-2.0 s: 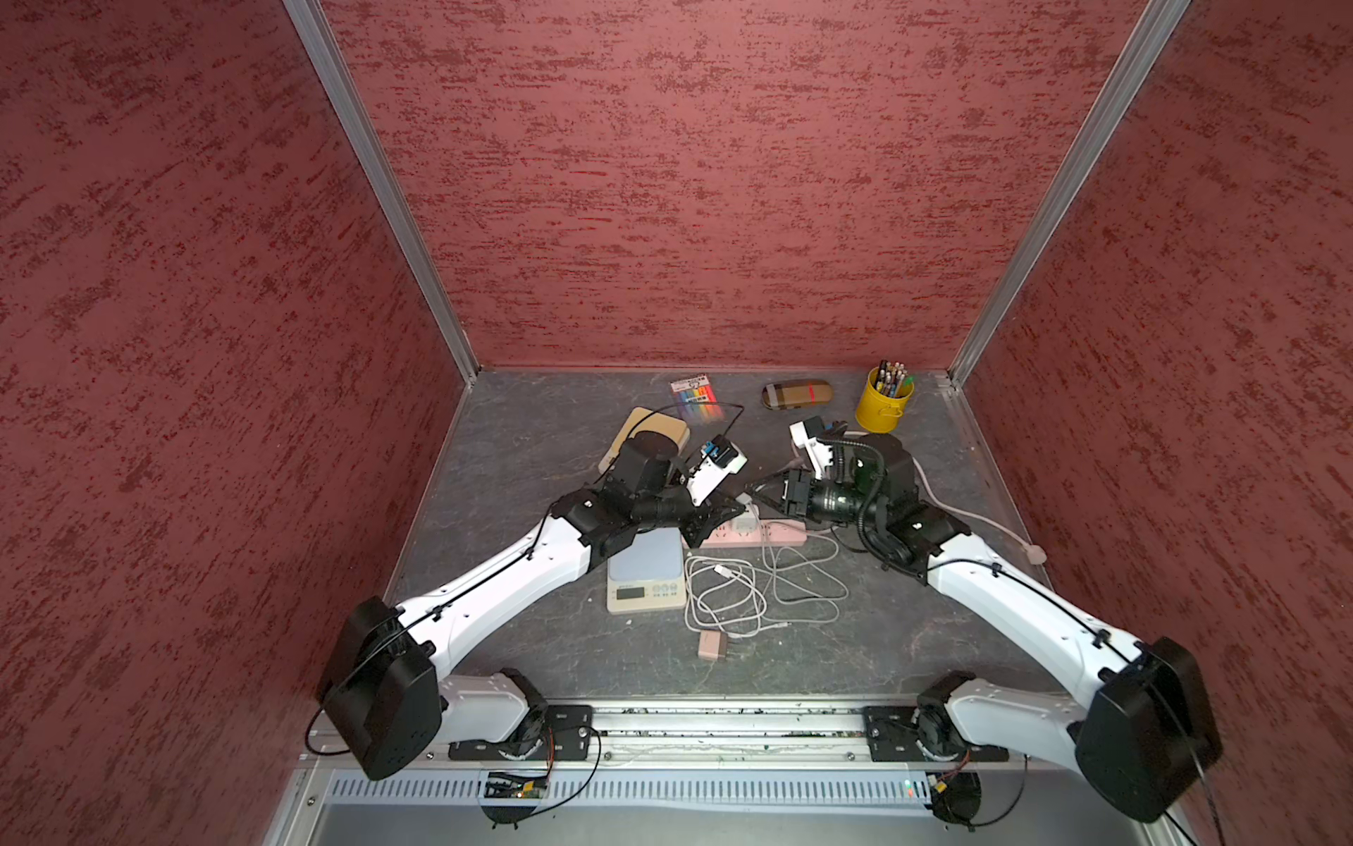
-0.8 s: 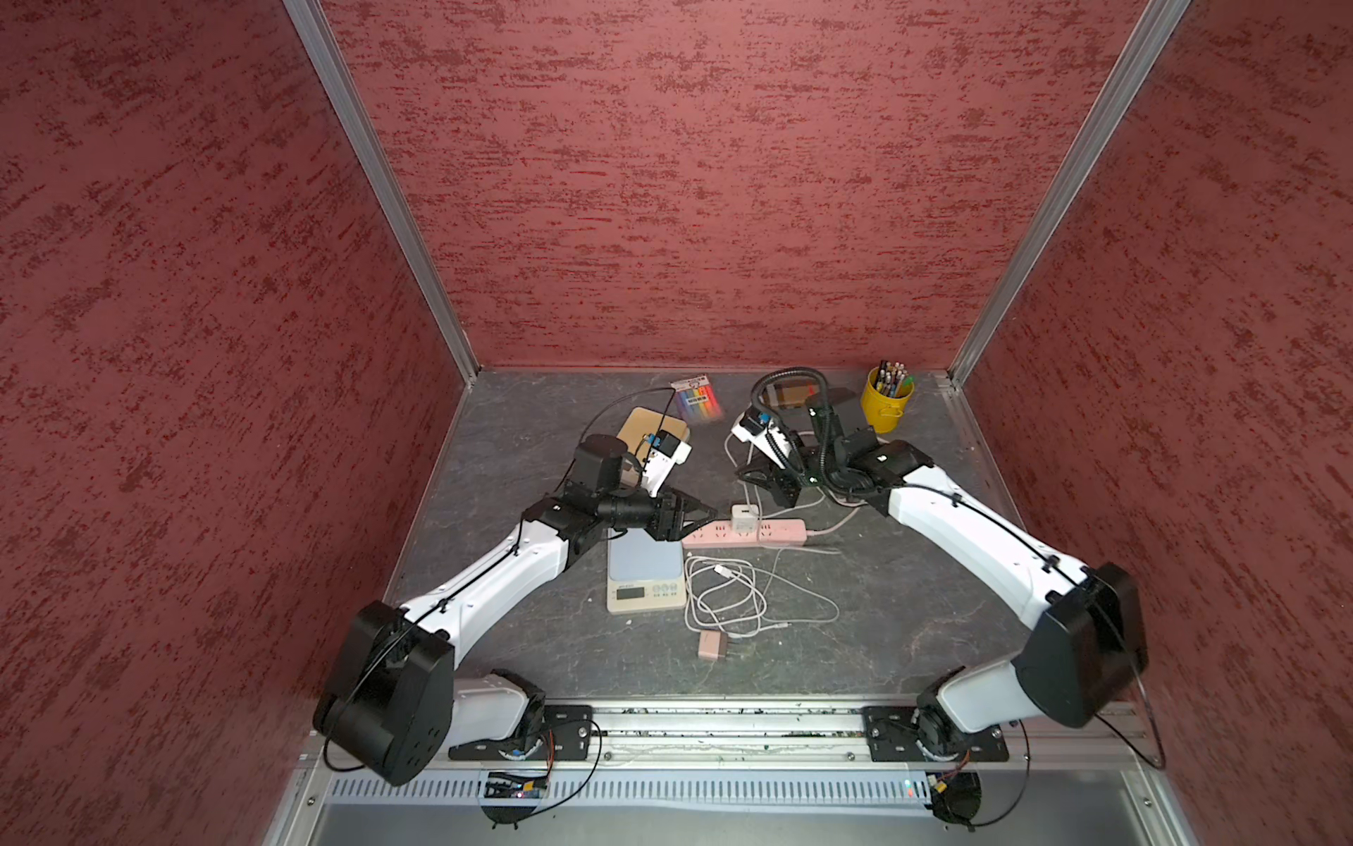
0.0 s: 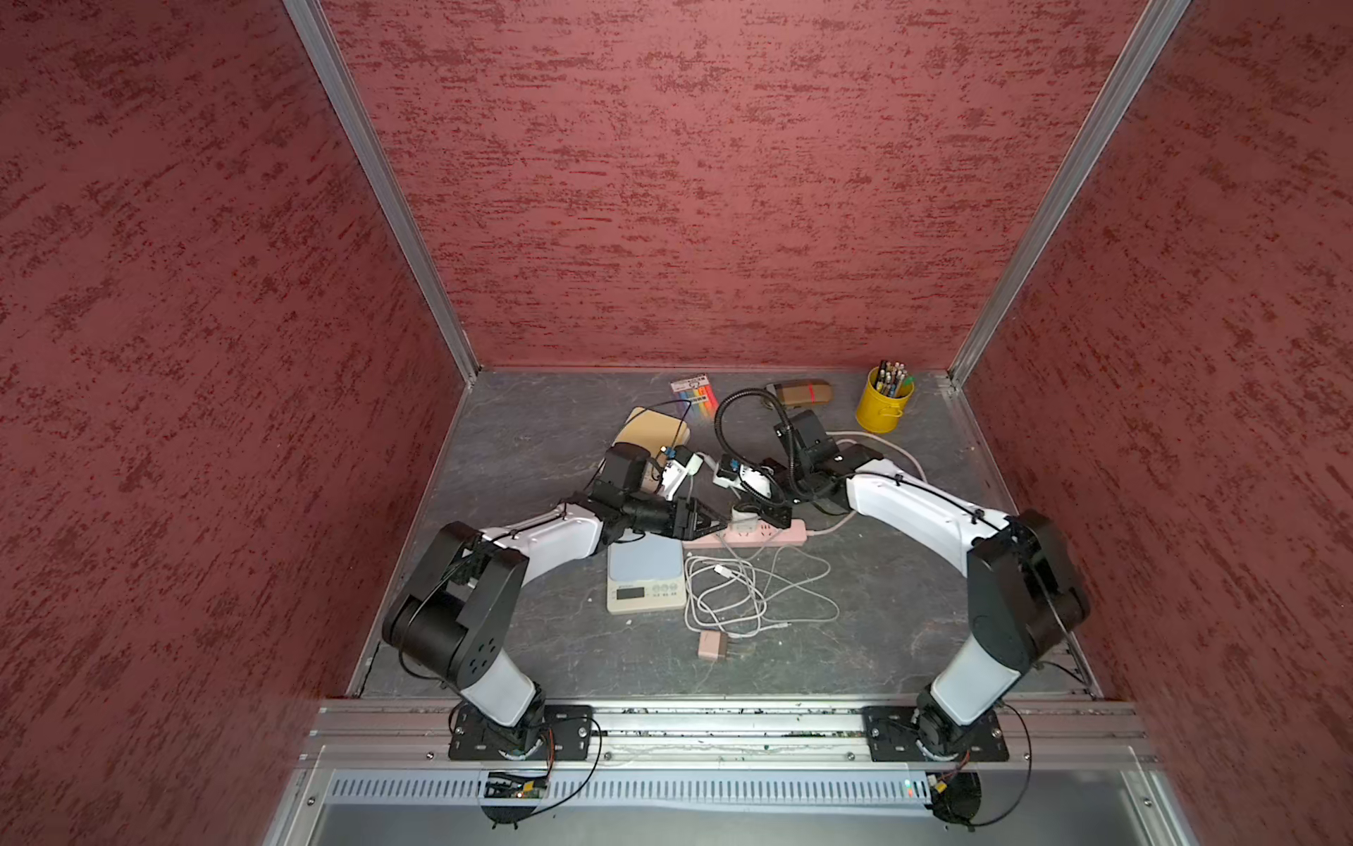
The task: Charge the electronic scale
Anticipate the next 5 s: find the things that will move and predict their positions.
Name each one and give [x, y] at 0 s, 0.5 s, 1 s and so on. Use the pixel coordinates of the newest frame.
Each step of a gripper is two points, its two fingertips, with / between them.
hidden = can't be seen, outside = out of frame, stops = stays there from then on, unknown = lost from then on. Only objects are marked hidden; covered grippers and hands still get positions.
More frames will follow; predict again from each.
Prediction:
robot's left gripper: [711, 521]/[726, 524] [714, 521]/[728, 523] [716, 522]/[730, 523] [717, 522]/[732, 522] [716, 521]/[731, 522] [720, 518]/[736, 518] [716, 514]/[732, 515] [716, 519]/[732, 529] [698, 560]/[716, 569] [689, 553]/[707, 563] [687, 552]/[704, 562]
robot's right gripper: [736, 509]/[736, 506] [734, 505]/[735, 502] [741, 507]/[741, 504] [741, 509]/[741, 506] [738, 510]/[738, 507] [742, 513]/[742, 510] [750, 520]/[753, 499] [785, 477]/[803, 462] [781, 582]/[803, 581] [824, 585]/[849, 593] [817, 546]/[837, 550]

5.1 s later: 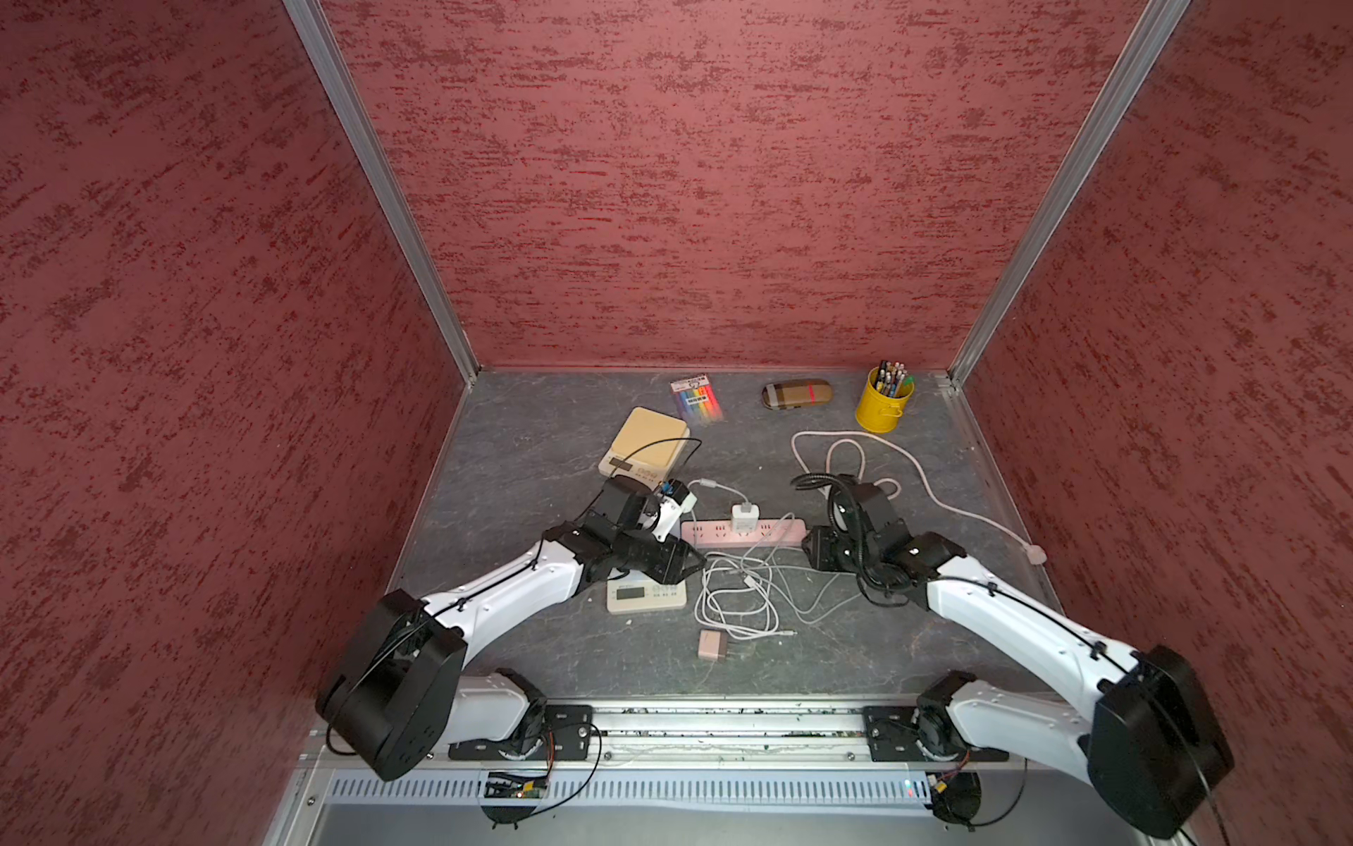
white charging cable: [753, 584] [753, 584] [753, 584] [754, 584] [758, 584] [766, 585] [778, 588] [785, 593] [787, 593] [766, 577] [748, 565]
robot's left gripper: [688, 554]/[704, 563] [687, 550]/[703, 559] [684, 547]/[700, 555] [683, 547]/[699, 555] [679, 544]/[695, 552] [681, 526]/[696, 534] [680, 490]/[697, 496] [681, 483]/[698, 489] [688, 484]/[704, 491] [696, 435]/[710, 442] [719, 425]/[727, 431]
robot's right gripper: [803, 544]/[823, 545] [762, 557]/[775, 540] [784, 581]/[790, 564] [775, 567]/[780, 552] [792, 550]/[792, 550] [821, 542]/[821, 542] [861, 558]/[861, 557] [882, 585]/[883, 585] [902, 580]/[902, 580] [845, 441]/[845, 441] [774, 463]/[774, 463]

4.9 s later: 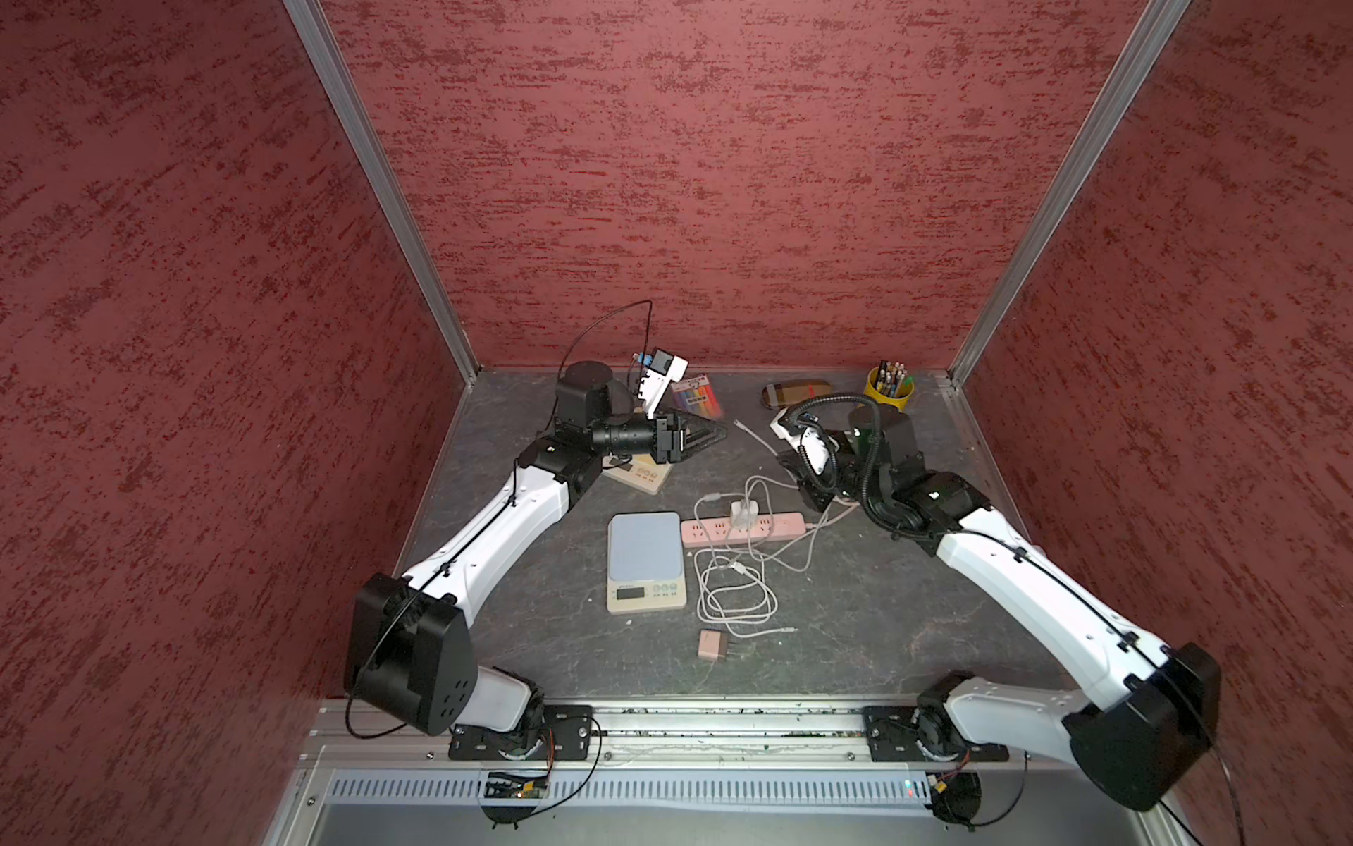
robot's left gripper: [715, 425]/[724, 432] [726, 418]/[734, 421] [739, 427]/[740, 427] [710, 438]/[711, 438] [710, 449]/[711, 449] [695, 448]/[704, 447] [586, 515]/[601, 498] [620, 548]/[638, 534] [620, 552]/[639, 539] [610, 545]/[630, 532] [576, 547]/[602, 530]
robot's right gripper: [779, 458]/[780, 458] [777, 458]/[777, 458] [772, 464]/[773, 464] [756, 482]/[775, 456] [704, 467]/[710, 455] [687, 465]/[688, 464] [639, 538]/[639, 538] [690, 565]/[690, 565] [706, 561]/[706, 561] [698, 569]/[698, 568] [659, 576]/[659, 575]

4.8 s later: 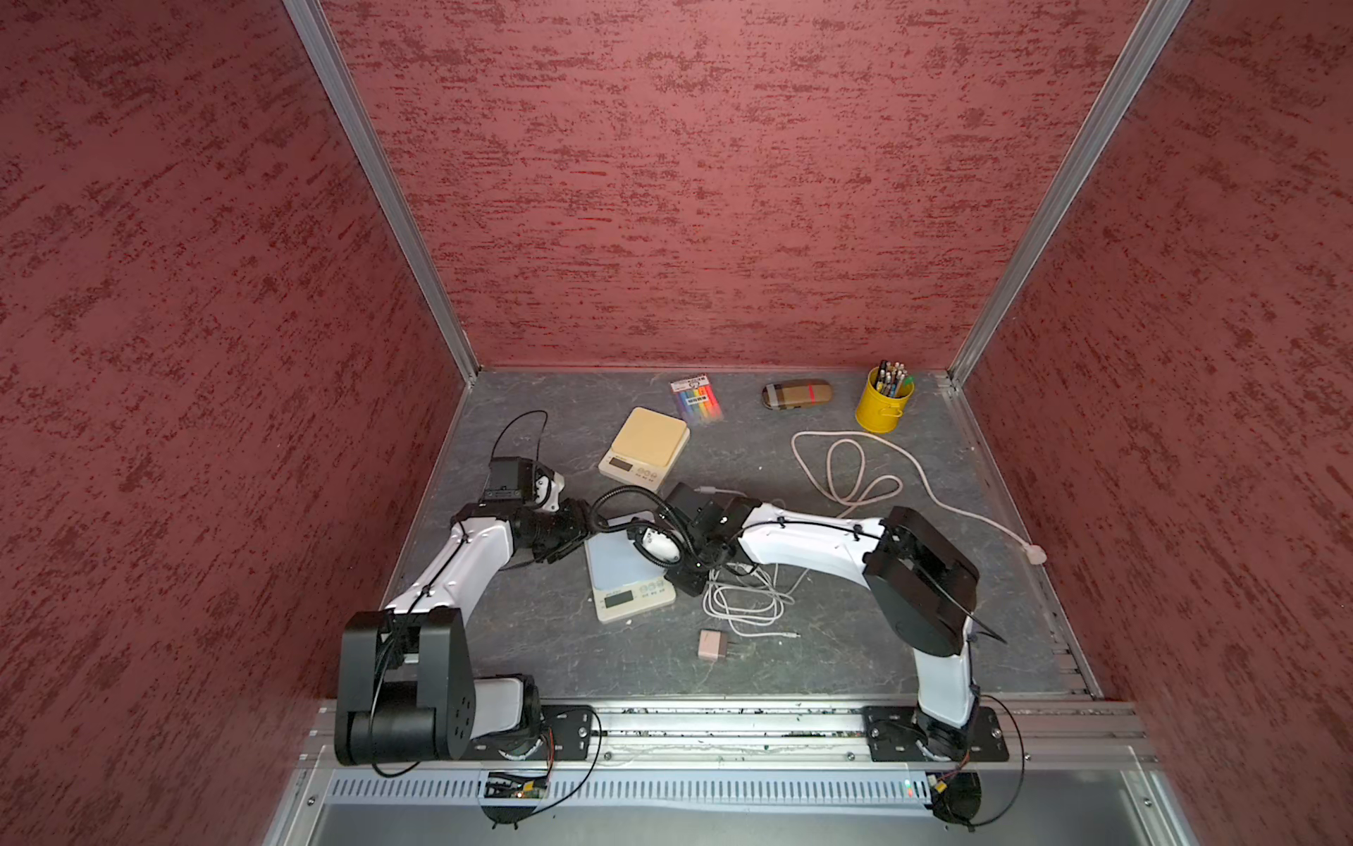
robot's left gripper: [583, 540]/[607, 525] [570, 561]/[598, 543] [578, 570]/[605, 555] [550, 537]/[577, 521] [569, 573]/[594, 556] [565, 553]/[590, 536] [614, 553]/[636, 542] [562, 552]/[584, 531] [579, 574]/[601, 555] stops
robot's right gripper: [671, 575]/[671, 574] [680, 584]/[680, 584] [680, 592]/[680, 592] [661, 597]/[661, 597] [676, 597]/[676, 596] [661, 606]/[661, 605] [665, 579]/[665, 578] [669, 612]/[669, 611] stops

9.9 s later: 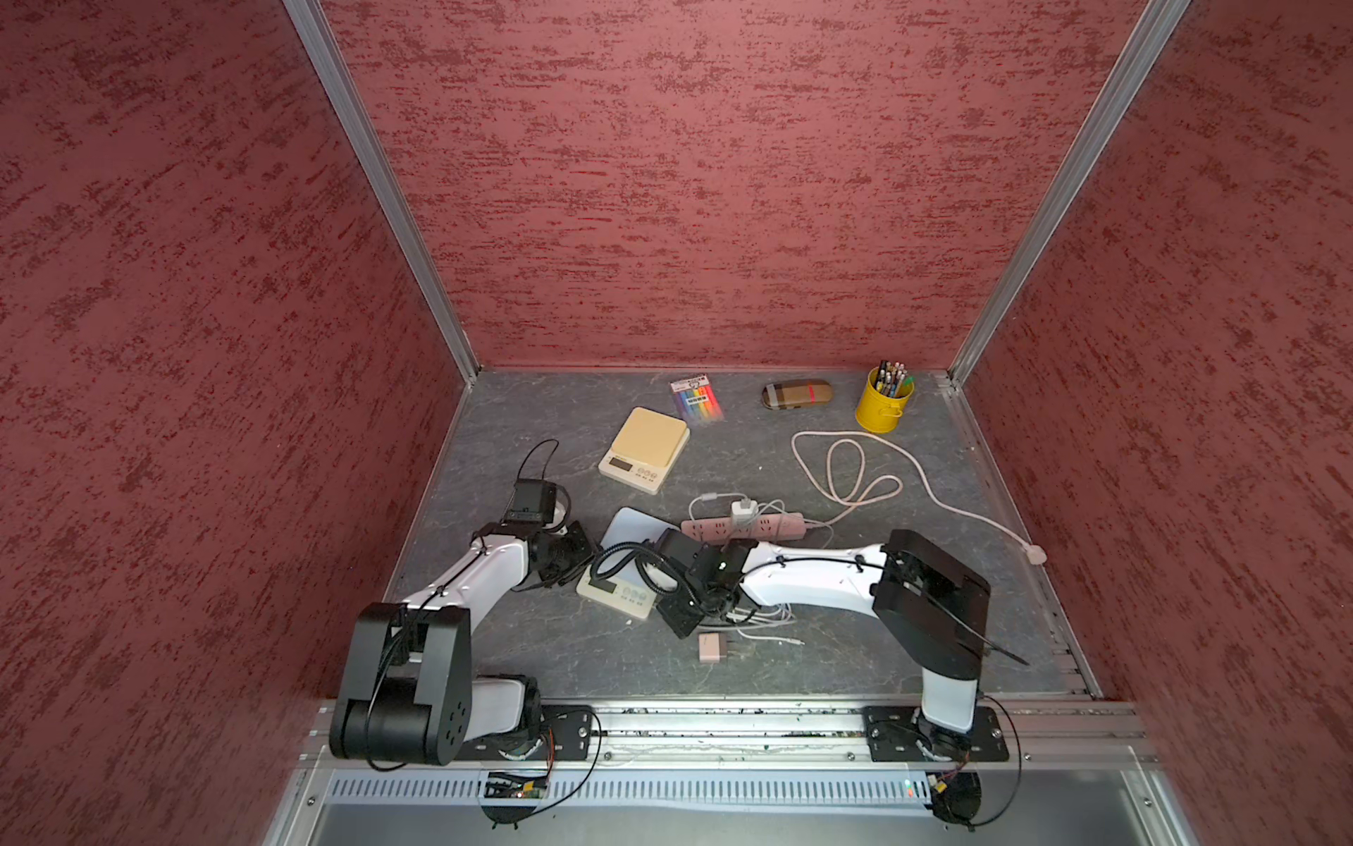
small pink charger block: [710, 647] [710, 647] [710, 647] [710, 647] hidden hidden hidden [710, 544] [707, 549] [700, 552] [691, 529]
robot's left gripper: [589, 568]/[605, 556] [581, 565]/[596, 553] [562, 579]/[586, 556] [615, 534]/[646, 534] [707, 621]/[724, 663] [703, 624]/[716, 661] [704, 632]/[711, 656] [694, 547]/[705, 568] [700, 545]/[710, 567] [693, 536]/[709, 570] [668, 503]/[690, 506]
robot's right gripper: [668, 611]/[669, 611] [658, 612]/[659, 611] [635, 584]/[645, 573] [681, 508]/[705, 492] [755, 479]/[787, 476] [754, 489]/[785, 487] [783, 480]/[815, 484] [749, 523]/[769, 527] [709, 537]/[721, 537] [699, 540]/[703, 541] [699, 516]/[701, 516]

